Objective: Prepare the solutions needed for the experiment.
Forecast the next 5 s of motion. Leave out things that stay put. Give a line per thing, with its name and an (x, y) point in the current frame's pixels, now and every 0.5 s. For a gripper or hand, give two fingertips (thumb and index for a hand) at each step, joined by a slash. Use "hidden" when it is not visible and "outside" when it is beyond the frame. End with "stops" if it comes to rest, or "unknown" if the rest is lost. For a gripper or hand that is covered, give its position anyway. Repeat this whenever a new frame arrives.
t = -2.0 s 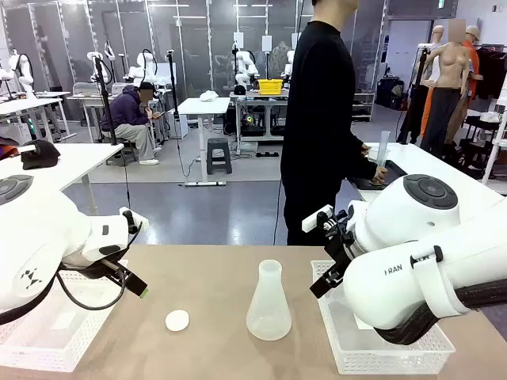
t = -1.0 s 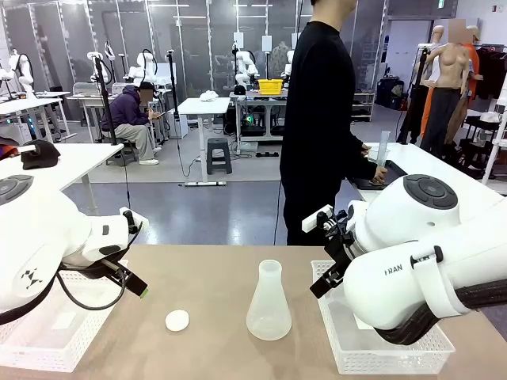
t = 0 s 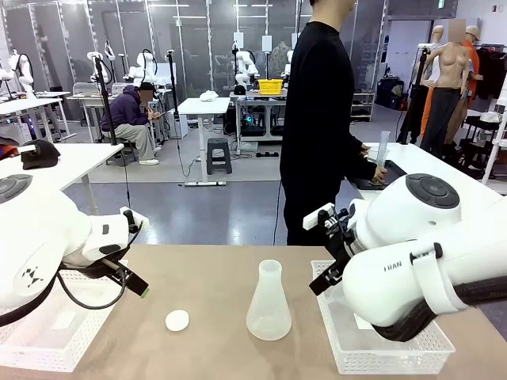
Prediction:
plastic graduated cylinder: (382, 158) (382, 158) (382, 158) (380, 155) (360, 154) (316, 158) (268, 163) (231, 172) (222, 183) (217, 195) (204, 203)
clear plastic beaker: hidden hidden hidden hidden (367, 159) (349, 164) (318, 170) (283, 180) (279, 197) (284, 216) (277, 223)
hand on the left: (383, 167)/(387, 171) (383, 167)/(387, 171) (383, 167)/(386, 171) (381, 165)/(384, 169) (361, 164)/(364, 169) (318, 167)/(320, 173) (271, 171)/(272, 178) (235, 178)/(233, 186) (228, 190)/(225, 198) (224, 203)/(219, 212) (212, 211)/(208, 221)
hand on the right: (370, 148)/(368, 154) (370, 148)/(368, 154) (370, 148)/(368, 153) (369, 147)/(368, 152) (360, 147)/(362, 151) (345, 150)/(349, 153) (317, 154)/(324, 157) (285, 162)/(294, 165) (282, 177)/(291, 181) (288, 194)/(298, 199) (280, 200)/(291, 205)
robot's left gripper: (145, 293)/(120, 276) (144, 270)/(119, 255) (153, 272)/(129, 260) (157, 244)/(140, 246) (159, 244)/(143, 248) (139, 225)/(138, 246) (110, 197)/(124, 229) (111, 194)/(125, 226) stops
robot's right gripper: (342, 272)/(315, 290) (357, 238)/(324, 246) (351, 244)/(319, 253) (348, 231)/(317, 233) (345, 233)/(314, 233) (339, 237)/(320, 221) (332, 236)/(325, 213) (330, 231)/(329, 204) (334, 228)/(334, 201) (337, 230)/(327, 215) (363, 213)/(349, 225)

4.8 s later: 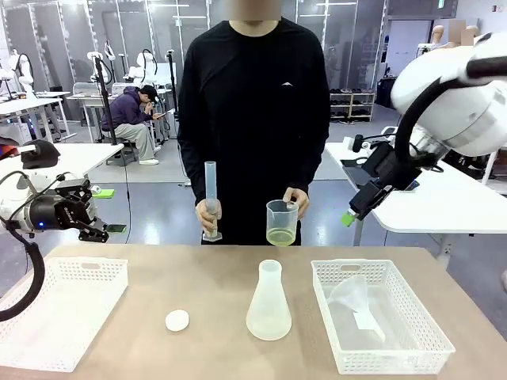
plastic graduated cylinder: (212, 201) (194, 206) (185, 210) (190, 211) (195, 211) (200, 212) (204, 212) stops
clear plastic beaker: (282, 223) (269, 223) (262, 224) (264, 226) (264, 228) (263, 230) stops
hand on the left: (219, 209)/(215, 219) (202, 215)/(197, 224) (195, 219)/(190, 227) (200, 221)/(197, 229) (205, 222)/(201, 229) (209, 223)/(206, 230) (213, 223)/(209, 230) stops
hand on the right: (285, 201)/(297, 206) (271, 200)/(283, 204) (264, 199)/(275, 204) (267, 201)/(277, 206) (268, 203)/(278, 208) stops
robot's right gripper: (354, 220)/(341, 222) (363, 216)/(348, 235) (361, 221)/(346, 240) (346, 231)/(349, 255) (348, 239)/(359, 261) (348, 243)/(359, 264) (347, 263)/(361, 280) (346, 267)/(362, 281) (346, 277)/(364, 288) (351, 286)/(366, 294) (358, 290)/(363, 293)

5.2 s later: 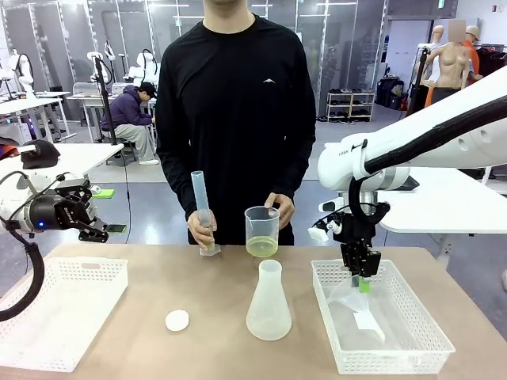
translucent plastic funnel: (354, 302) (354, 298) (353, 279) (360, 243) (363, 214) (366, 207) (367, 206) (364, 207) (320, 208) (285, 208) (274, 207)
robot's right gripper: (356, 288)/(362, 292) (359, 289)/(360, 289) (357, 273)/(358, 274) (363, 238)/(364, 240) (371, 213)/(372, 216) (374, 207)/(374, 209) (374, 207)/(375, 210) (368, 207)/(369, 210) (324, 210)/(324, 213) (291, 210)/(292, 213) (285, 211)/(286, 214)

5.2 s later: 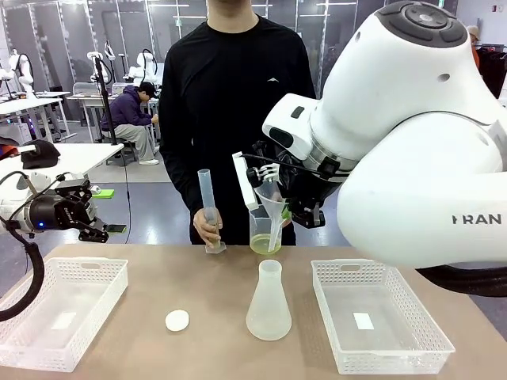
translucent plastic funnel: (274, 207) (277, 217) (277, 226) (274, 236) (271, 247) (270, 256) stops
plastic graduated cylinder: (210, 211) (210, 211) (210, 212) (210, 212) (211, 213) (211, 213) (212, 213) (212, 212) (211, 215) (209, 219) (209, 222)
hand on the left: (221, 222)/(217, 229) (221, 222)/(217, 229) (221, 222)/(217, 229) (221, 223)/(218, 231) (222, 224)/(218, 232) (222, 224)/(218, 232) (223, 224)/(219, 231) (223, 223)/(219, 231) (220, 224)/(216, 232) (217, 227)/(211, 235) (216, 228)/(210, 236)
robot's right gripper: (285, 211)/(286, 214) (288, 219)/(289, 222) (287, 230)/(288, 232) (282, 237)/(283, 240) (280, 249)/(281, 251) (280, 259)/(281, 262) (279, 263)/(279, 265) (276, 259)/(279, 270) (276, 254)/(281, 274) stops

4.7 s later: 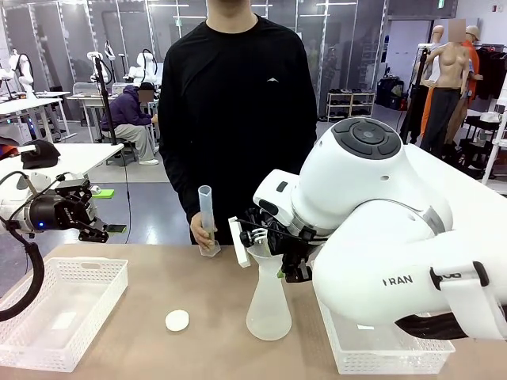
plastic graduated cylinder: (208, 221) (210, 222) (208, 219) (211, 209) (219, 209) (224, 213) (224, 213) (224, 213) (225, 211) stops
clear plastic beaker: hidden hidden hidden (303, 205) (302, 210) (303, 214) stops
hand on the left: (215, 228)/(209, 236) (217, 229)/(211, 237) (216, 225)/(210, 234) (211, 207)/(206, 221) (214, 201)/(210, 219) (217, 201)/(212, 221) (217, 199)/(211, 220) (216, 197)/(209, 218) (216, 194)/(208, 214) stops
hand on the right: (273, 206)/(285, 211) (275, 205)/(287, 210) (282, 199)/(294, 203) (300, 182)/(311, 186) (305, 182)/(315, 186) (300, 187)/(309, 191) (294, 190)/(305, 192) (291, 191)/(301, 192) (287, 192)/(297, 192) (280, 193)/(288, 192) (279, 194)/(286, 193)
robot's right gripper: (275, 253)/(281, 274) (275, 253)/(281, 274) (272, 240)/(277, 263) (285, 229)/(287, 255) (354, 218)/(349, 234) (360, 222)/(353, 236) (355, 229)/(347, 237) (372, 238)/(365, 227) (366, 247)/(361, 225) (360, 256)/(359, 231) (358, 254)/(358, 229)

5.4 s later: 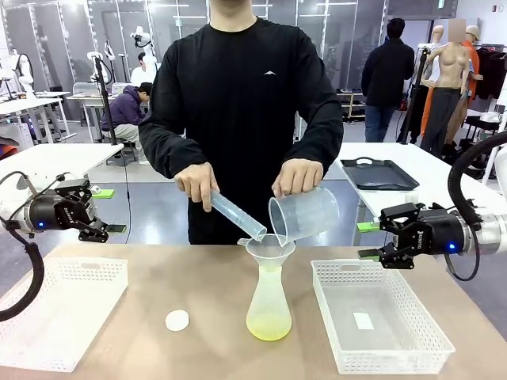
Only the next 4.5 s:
plastic graduated cylinder: (228, 210) (212, 206) (202, 203) (200, 201) (234, 196) (296, 208) (331, 238) (334, 249) (337, 257) (337, 257)
clear plastic beaker: (303, 215) (296, 211) (286, 214) (285, 213) (316, 216) (360, 243) (374, 272) (373, 278) (372, 283) (372, 283)
hand on the left: (219, 191)/(208, 211) (207, 201)/(204, 219) (205, 207)/(200, 216) (208, 209)/(203, 212) (241, 203)/(241, 211) (301, 213)/(304, 227) (316, 234)/(317, 245) (275, 222)/(272, 232) (230, 220)/(225, 228) (181, 248)/(176, 255)
hand on the right: (277, 195)/(285, 193) (303, 182)/(310, 188) (292, 187)/(301, 192) (290, 188)/(299, 193) (318, 192)/(328, 193) (363, 215)/(375, 219) (367, 234)/(378, 243) (334, 219)/(341, 228) (306, 212)/(309, 222) (293, 235)/(297, 241)
robot's right gripper: (358, 254)/(357, 229) (358, 254)/(358, 229) (358, 254)/(358, 229) (358, 254)/(358, 229) (361, 244)/(357, 220) (365, 232)/(350, 212) (367, 230)/(347, 212) (366, 229)/(347, 211) (359, 228)/(337, 211) (338, 234)/(313, 219)

